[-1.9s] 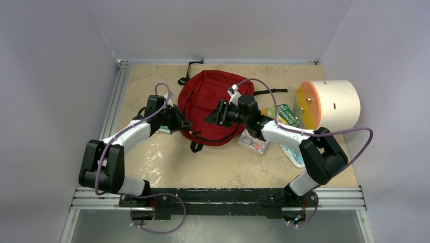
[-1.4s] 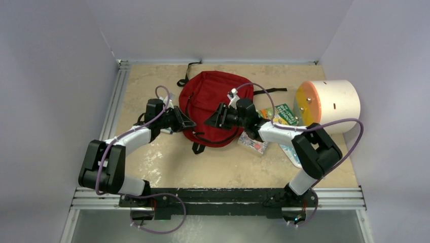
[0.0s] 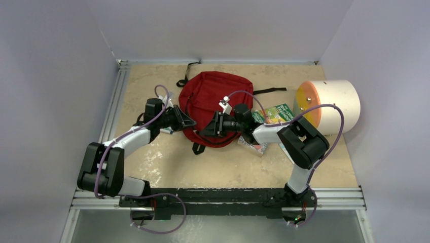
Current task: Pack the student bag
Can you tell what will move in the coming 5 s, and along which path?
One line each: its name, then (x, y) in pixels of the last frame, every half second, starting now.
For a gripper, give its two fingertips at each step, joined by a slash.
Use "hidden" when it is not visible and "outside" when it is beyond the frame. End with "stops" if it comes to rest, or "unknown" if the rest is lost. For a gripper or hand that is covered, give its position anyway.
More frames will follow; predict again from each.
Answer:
robot's left gripper: (195, 123)/(196, 123) (195, 124)/(196, 123) (195, 124)/(196, 123) (195, 124)/(196, 124) (191, 120)/(192, 120) (187, 119)/(188, 118) (186, 118)/(187, 118) (185, 108)/(193, 108) (212, 123)/(220, 129) (211, 118)/(219, 125) (214, 123)/(215, 124)
robot's right gripper: (200, 133)/(204, 135) (198, 133)/(201, 134) (199, 133)/(199, 133) (204, 133)/(204, 133) (220, 136)/(220, 136) (238, 126)/(238, 126) (247, 114)/(247, 114) (238, 111)/(238, 111) (231, 114)/(231, 114) (228, 114)/(228, 114) (232, 111)/(232, 111)

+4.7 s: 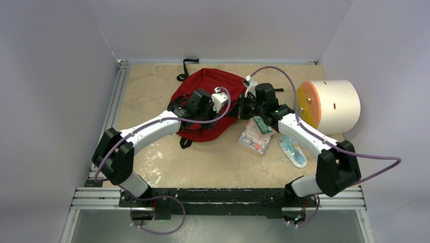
robot's left gripper: (214, 122)/(216, 124) (214, 124)/(214, 125) (215, 124)/(216, 125) (214, 124)/(215, 125) (200, 117)/(210, 120) (178, 142)/(187, 137) (180, 148)/(188, 142) stops
robot's right gripper: (228, 114)/(228, 114) (237, 108)/(237, 108) (241, 106)/(241, 106) (242, 106)/(242, 106) (240, 94)/(251, 94) (207, 118)/(214, 108) (202, 127)/(203, 117) (201, 130)/(201, 122) (202, 130)/(202, 120) (205, 134)/(204, 125) (204, 132)/(204, 131)

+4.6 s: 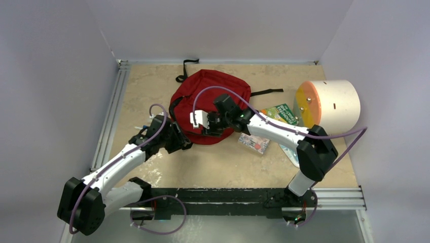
red backpack: (210, 107) (210, 107) (208, 110) (205, 111) (204, 111) (207, 110) (221, 92) (218, 88) (221, 88) stops
robot's left gripper: (182, 146)/(190, 141) (182, 146)/(189, 142) (181, 143)/(190, 136) (182, 134)/(191, 127) (181, 140)/(189, 134) (188, 136)/(189, 136) (199, 103)/(200, 103) (183, 95)/(184, 94) (184, 101)/(187, 100) (182, 96)/(187, 95) (189, 95)/(195, 94)
robot's right gripper: (205, 134)/(204, 125) (204, 132)/(204, 131) (197, 128)/(197, 128) (197, 117)/(197, 117) (208, 103)/(208, 103) (227, 90)/(227, 90) (246, 82)/(246, 82) (247, 88)/(247, 88) (247, 89)/(250, 89) (251, 81)/(259, 83) (261, 108)/(275, 116)

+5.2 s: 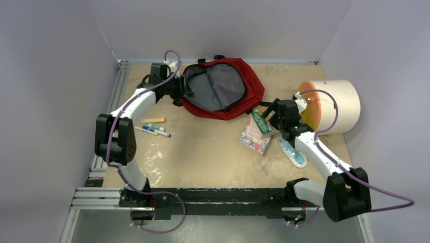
green paperback book: (273, 121) (273, 120) (273, 120) (273, 118) (269, 113) (258, 106) (240, 100) (231, 96) (225, 86) (219, 75) (214, 65)
robot's left gripper: (190, 96)/(195, 95) (191, 96)/(196, 95) (191, 96)/(196, 96) (191, 96)/(196, 96) (192, 97)/(197, 96) (201, 96)/(205, 95) (215, 100)/(218, 101) (221, 101)/(222, 102) (221, 99)/(222, 99) (212, 89)/(213, 91) (204, 69)/(206, 73)
robot's right gripper: (265, 113)/(279, 123) (267, 120)/(278, 134) (268, 118)/(275, 133) (270, 120)/(275, 131) (277, 122)/(277, 122) (263, 108)/(265, 109) (245, 103)/(246, 103) (241, 104)/(241, 104) (241, 97)/(247, 96) (246, 96)/(255, 90) (249, 95)/(251, 84)

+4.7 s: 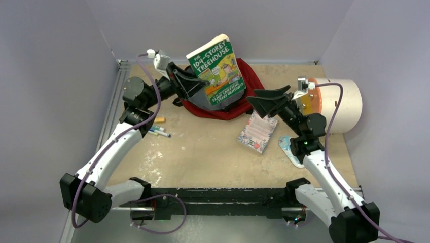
green paperback book: (216, 70) (212, 61) (208, 51) (205, 43) (203, 43) (202, 44) (202, 49) (216, 59) (228, 81) (230, 94) (236, 99)
robot's left gripper: (206, 77)/(208, 80) (201, 62)/(203, 65) (195, 54)/(196, 58) (196, 56)/(198, 59) (195, 56)/(197, 59) (193, 58)/(195, 61) (193, 62)/(194, 65) (192, 69)/(197, 78) (196, 97)/(197, 115) (189, 112)/(188, 134) (195, 108)/(194, 127)
robot's right gripper: (248, 96)/(253, 90) (237, 102)/(236, 88) (220, 81)/(218, 69) (217, 74)/(212, 65) (210, 73)/(204, 68) (214, 72)/(210, 68) (213, 72)/(211, 71) (239, 78)/(238, 75) (245, 103)/(245, 97) (246, 114)/(246, 108) (251, 116)/(252, 109)

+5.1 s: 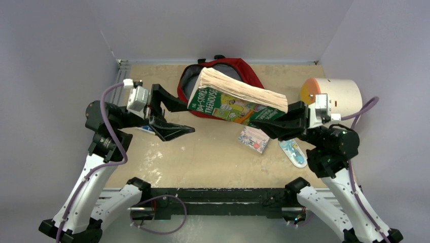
green paperback book: (237, 99) (230, 102) (224, 111) (221, 111) (215, 106) (206, 95) (196, 84) (179, 93) (172, 98) (176, 99) (179, 99)
robot's left gripper: (195, 107)/(195, 126) (196, 106)/(195, 125) (196, 108)/(195, 122) (199, 108)/(198, 119) (201, 113)/(200, 120) (202, 105)/(202, 109) (188, 89)/(190, 90) (170, 98)/(174, 96) (165, 103)/(168, 101) (170, 106)/(173, 104) (172, 105)/(175, 103)
robot's right gripper: (252, 117)/(253, 110) (245, 116)/(246, 110) (241, 123)/(241, 117) (239, 123)/(239, 117) (237, 122)/(238, 116) (237, 117)/(238, 107) (251, 85)/(266, 81) (225, 81)/(241, 78) (209, 87)/(223, 82) (215, 94)/(227, 88) (221, 90)/(222, 89)

